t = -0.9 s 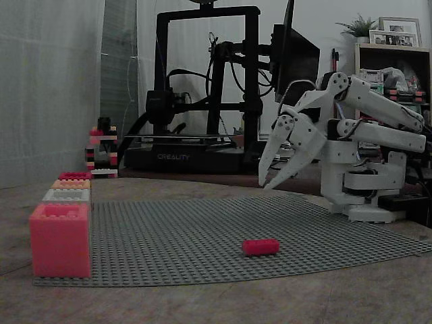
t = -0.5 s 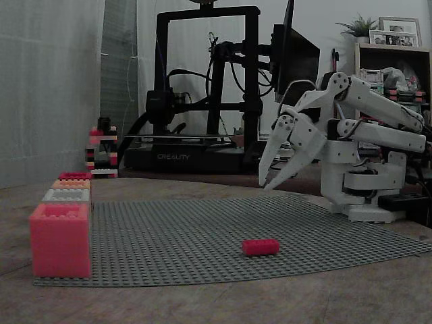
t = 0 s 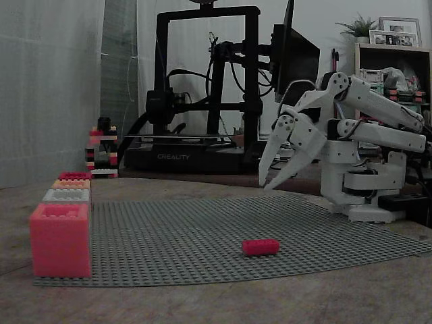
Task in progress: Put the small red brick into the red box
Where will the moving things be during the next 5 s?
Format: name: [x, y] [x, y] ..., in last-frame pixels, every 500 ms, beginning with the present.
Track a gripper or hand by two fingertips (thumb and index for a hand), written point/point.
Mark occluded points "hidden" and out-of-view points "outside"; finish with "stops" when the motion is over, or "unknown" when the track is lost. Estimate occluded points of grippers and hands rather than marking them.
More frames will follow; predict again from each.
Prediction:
human hand on the right: outside [424, 119]/[425, 128] [419, 107]/[413, 116] [408, 98]/[406, 105] [405, 98]/[404, 106] [400, 101]/[401, 109] stops
gripper: [263, 187]/[263, 187] [263, 187]/[263, 187] [258, 136]/[258, 136] [250, 173]/[248, 173] [254, 192]/[254, 194] [252, 207]/[252, 212] [249, 234]/[247, 241] [255, 238]/[254, 248] [260, 242]/[258, 251] [257, 245]/[255, 253] [260, 246]/[258, 255]

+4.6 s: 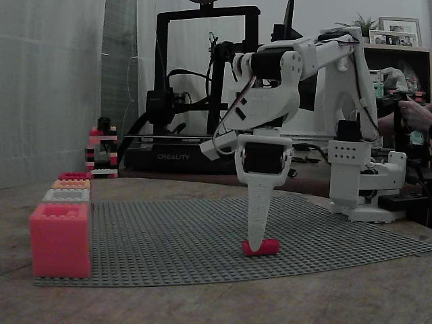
small red brick: [261, 247] [260, 247] [260, 247] [235, 230] [146, 173] [110, 142] [89, 153] [77, 159] hidden hidden hidden
human hand on the right: [400, 103]/[401, 110] [400, 103]/[401, 110] [400, 103]/[401, 110] [398, 103]/[398, 110] [391, 101]/[389, 108] [385, 103]/[383, 109] [380, 107]/[378, 113] [383, 107]/[380, 113] [397, 101]/[394, 108] [410, 103]/[407, 111] [418, 117]/[416, 125]
gripper: [257, 245]/[255, 253] [260, 246]/[258, 255] [262, 252]/[260, 259] [257, 247]/[254, 250] [142, 176]/[133, 173] [108, 152]/[102, 147] [81, 163]/[76, 158] [77, 165]/[70, 157] [87, 166]/[86, 166] [188, 174]/[188, 174] [260, 187]/[260, 187]

